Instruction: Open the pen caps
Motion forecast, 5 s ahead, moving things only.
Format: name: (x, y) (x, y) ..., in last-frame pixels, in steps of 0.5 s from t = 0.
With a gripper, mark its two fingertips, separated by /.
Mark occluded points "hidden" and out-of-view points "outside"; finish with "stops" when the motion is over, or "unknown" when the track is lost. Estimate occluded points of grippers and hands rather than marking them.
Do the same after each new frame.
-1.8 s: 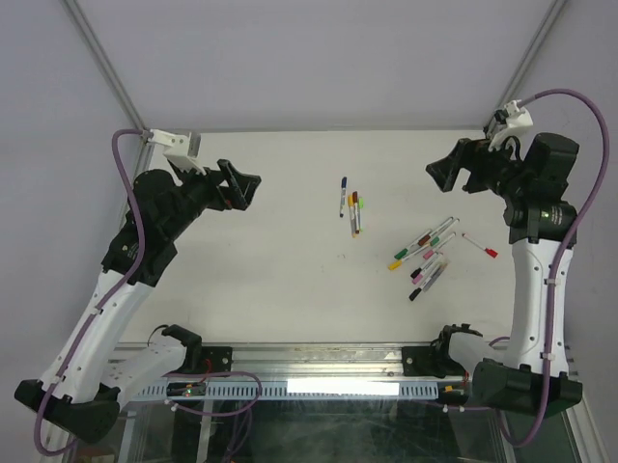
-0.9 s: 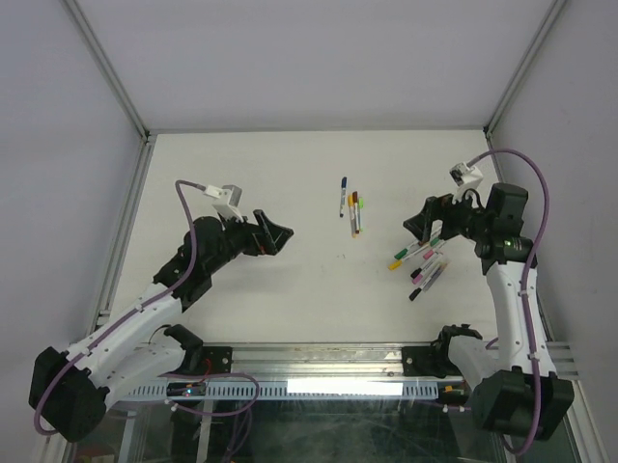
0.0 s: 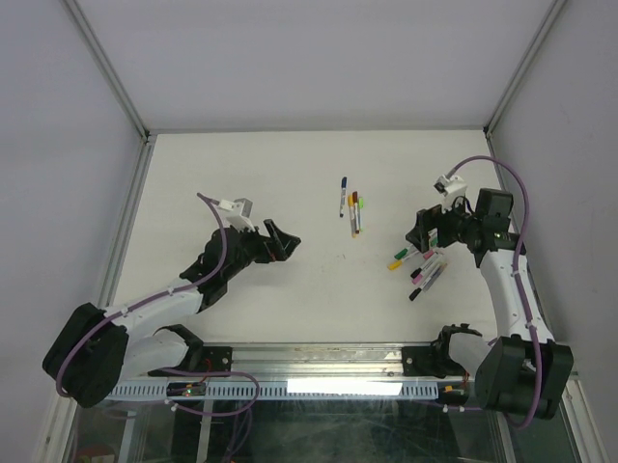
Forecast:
red pen cap: hidden (491, 253) (491, 253) (491, 253) (490, 251) (478, 244) (467, 237) (447, 233) (379, 244) (368, 251) (364, 257)
white pen body with red tip: hidden (476, 243) (476, 243) (476, 243) (474, 242) (465, 233) (455, 224) (437, 218) (370, 227) (361, 235) (356, 240)
robot's left gripper: (275, 240)/(299, 238) (271, 237)/(293, 238) (271, 242)/(292, 244) (271, 245)/(292, 246) (270, 246)/(291, 248) (269, 249)/(290, 250) (270, 252)/(290, 254) (286, 250)/(293, 257) (304, 244)/(311, 258) (319, 260)/(332, 277) (336, 247)/(350, 262)
robot's right gripper: (407, 236)/(433, 223) (464, 240)/(500, 238) (495, 247)/(513, 237) (482, 246)/(492, 236) (488, 255)/(496, 247) (488, 261)/(492, 257) (497, 262)/(499, 260) (439, 232)/(441, 230) (375, 247)/(376, 245) (368, 256)/(368, 254) (364, 262)/(364, 260)

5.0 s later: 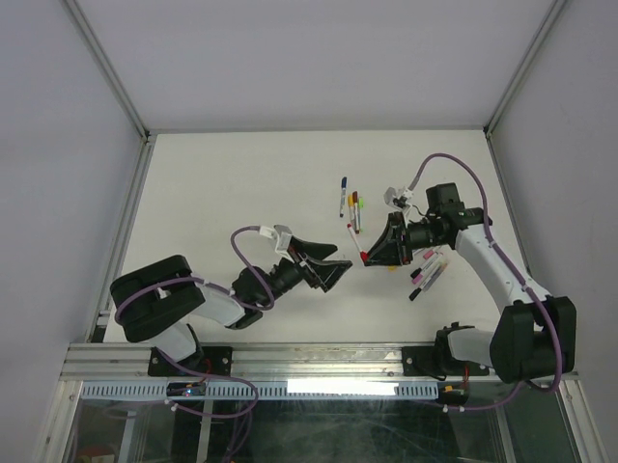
red pen cap: (364, 258) (363, 259) (360, 261) (348, 264) (331, 272) (325, 286) (326, 295) (333, 302) (335, 306) (335, 307) (339, 303)
white pen body with red tip: (355, 240) (354, 241) (352, 243) (341, 247) (328, 254) (326, 265) (331, 274) (340, 283) (345, 289) (347, 291) (355, 291)
robot's left gripper: (336, 246)/(351, 261) (350, 240)/(360, 251) (361, 247)/(362, 249) (342, 256)/(343, 257) (332, 266)/(332, 267) (326, 270)/(326, 270) (333, 288)/(333, 288) (343, 296)/(343, 296) stops
robot's right gripper: (364, 262)/(364, 260) (362, 264)/(362, 262) (362, 265)/(361, 263) (364, 275)/(362, 257) (368, 288)/(364, 263) (376, 283)/(371, 250) (371, 282)/(360, 251) (356, 289)/(342, 267) (350, 288)/(345, 282) (351, 290)/(349, 288) (353, 288)/(351, 285)

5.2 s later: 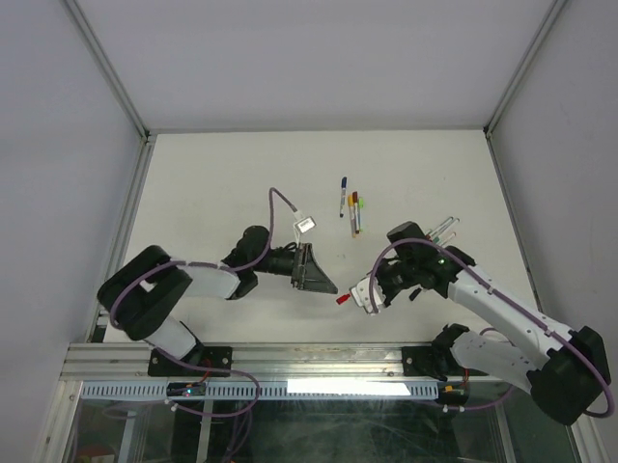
red pen cap: (343, 299) (343, 280) (339, 276) (336, 273) (336, 270) (335, 269) (336, 269) (322, 249) (278, 197) (257, 213) hidden
white pen body with red tip: (361, 289) (363, 279) (359, 282) (356, 281) (355, 279) (354, 278) (355, 278) (355, 278) (353, 280) (311, 276) (264, 262)
robot's left gripper: (336, 288)/(338, 290) (307, 265)/(312, 277) (306, 252)/(317, 270) (318, 252)/(330, 263) (331, 265)/(337, 270) (335, 266)/(339, 268) (339, 267)/(341, 268) (341, 264)/(342, 265) (275, 189)/(277, 190) (253, 215)/(255, 214) (223, 238)/(225, 236)
robot's right gripper: (360, 289)/(358, 287) (360, 283)/(359, 281) (357, 286)/(356, 283) (354, 285)/(354, 283) (353, 283)/(353, 281) (352, 282)/(352, 280) (351, 285)/(350, 274) (346, 280)/(346, 279) (343, 282)/(343, 281) (302, 277)/(302, 277) (254, 261)/(254, 260)

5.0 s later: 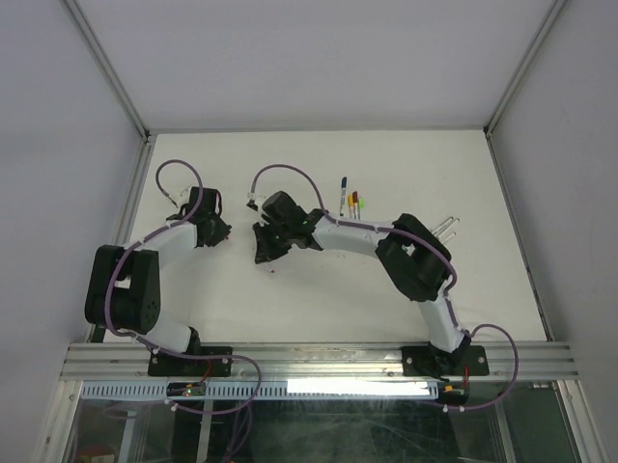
white pen body with red tip: (266, 261) (247, 269) (236, 275) (214, 289) (193, 300) (175, 308) (172, 305) (171, 300) (172, 290) (174, 279) (178, 270)
robot's left gripper: (224, 237)/(226, 235) (212, 235)/(214, 233) (212, 236)/(215, 233) (203, 244)/(218, 228) (180, 282)/(197, 252) (172, 318)/(181, 286) (179, 316)/(188, 285) (168, 278)/(183, 246) (170, 292)/(184, 260) (175, 293)/(185, 262) (168, 279)/(181, 248)
robot's right gripper: (259, 261)/(259, 261) (242, 269)/(244, 268) (240, 266)/(246, 264) (247, 271)/(252, 268) (261, 250)/(264, 247) (271, 239)/(274, 237) (273, 231)/(276, 229) (274, 233)/(275, 231) (283, 244)/(284, 240) (303, 251)/(304, 245) (309, 252)/(309, 246)

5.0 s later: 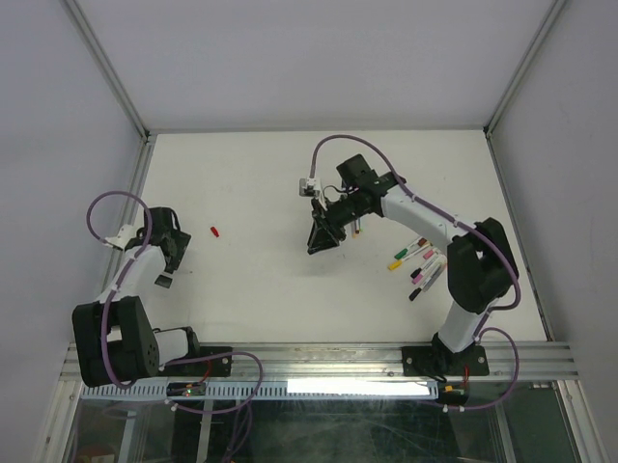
white pen body with red tip: (178, 270) (179, 261) (182, 253) (185, 246) (186, 241) hidden (186, 240) (186, 240) hidden (186, 240) (186, 240)
robot's left gripper: (168, 278)/(181, 248) (164, 271)/(178, 244) (167, 258)/(182, 237) (169, 256)/(185, 235) (174, 215)/(197, 192) (234, 210)/(251, 203) (282, 228)/(303, 231) (307, 235)/(332, 235) (332, 206)/(348, 206) (327, 192)/(337, 193) (334, 195)/(346, 196)
robot's right gripper: (309, 252)/(308, 246) (307, 252)/(306, 247) (307, 252)/(306, 247) (306, 252)/(306, 247) (317, 238)/(317, 232) (338, 229)/(347, 206) (379, 217)/(393, 202) (384, 212)/(399, 199) (387, 211)/(403, 199) stops

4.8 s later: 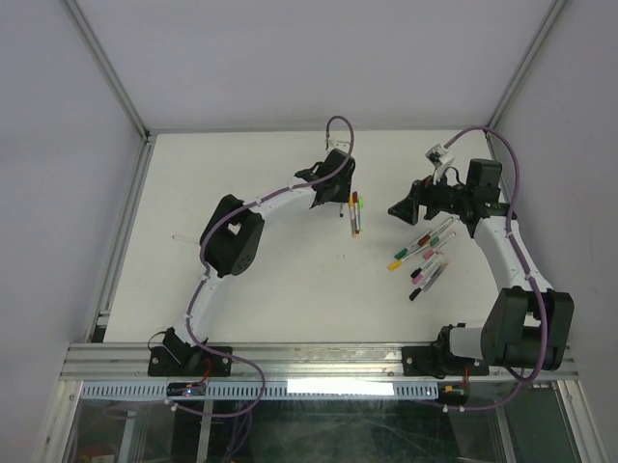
white pen with blue cap: (343, 197) (343, 197) (339, 195) (323, 205) (307, 219) (301, 227) (300, 229) (301, 229) (310, 220) (329, 217) (339, 220)
robot's left gripper: (334, 195)/(345, 196) (334, 199)/(345, 200) (336, 202)/(344, 203) (324, 210)/(326, 210) (304, 225)/(306, 226) (294, 234)/(302, 235) (293, 235)/(306, 237) (298, 239)/(300, 239) (306, 239)/(307, 239) (329, 241)/(329, 241) (345, 237)/(346, 237)
robot's right gripper: (389, 210)/(406, 198) (389, 210)/(405, 198) (388, 210)/(404, 198) (379, 215)/(390, 206) (369, 218)/(379, 208) (369, 218)/(378, 209) (369, 218)/(378, 209) (369, 219)/(378, 209) (363, 224)/(370, 216) (341, 232)/(348, 230) (340, 223)/(343, 222)

